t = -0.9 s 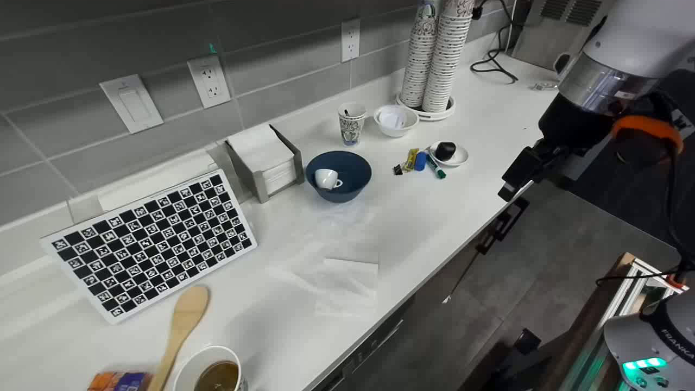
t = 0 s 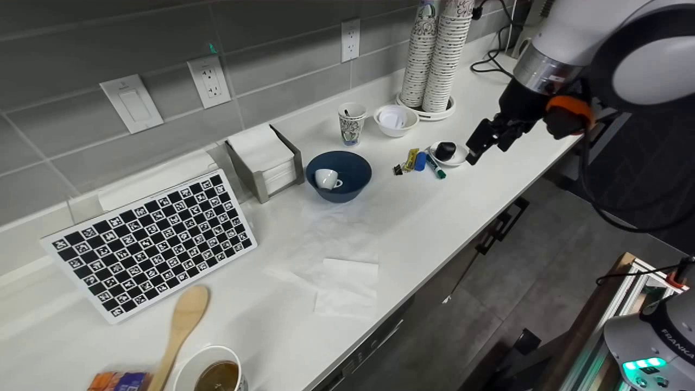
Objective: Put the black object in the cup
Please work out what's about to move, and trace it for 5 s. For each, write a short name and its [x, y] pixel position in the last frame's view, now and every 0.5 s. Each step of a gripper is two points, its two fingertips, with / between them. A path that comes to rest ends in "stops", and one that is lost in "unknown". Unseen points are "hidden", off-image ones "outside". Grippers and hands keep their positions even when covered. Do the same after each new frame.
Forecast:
small black block: [445, 151] [445, 151] [445, 151] [445, 151] [445, 151] [444, 147] [439, 128] [395, 111] [366, 100] [356, 95] [351, 98]
gripper: [501, 149]/[472, 162] [481, 137]/[450, 144] [487, 131]/[459, 141] [473, 146]/[449, 156] [457, 144]/[435, 150] [454, 149]/[443, 153] [446, 130]/[440, 132] [406, 110]/[399, 109] [364, 90]/[357, 88] [358, 92]/[351, 91] [359, 92]/[349, 90]

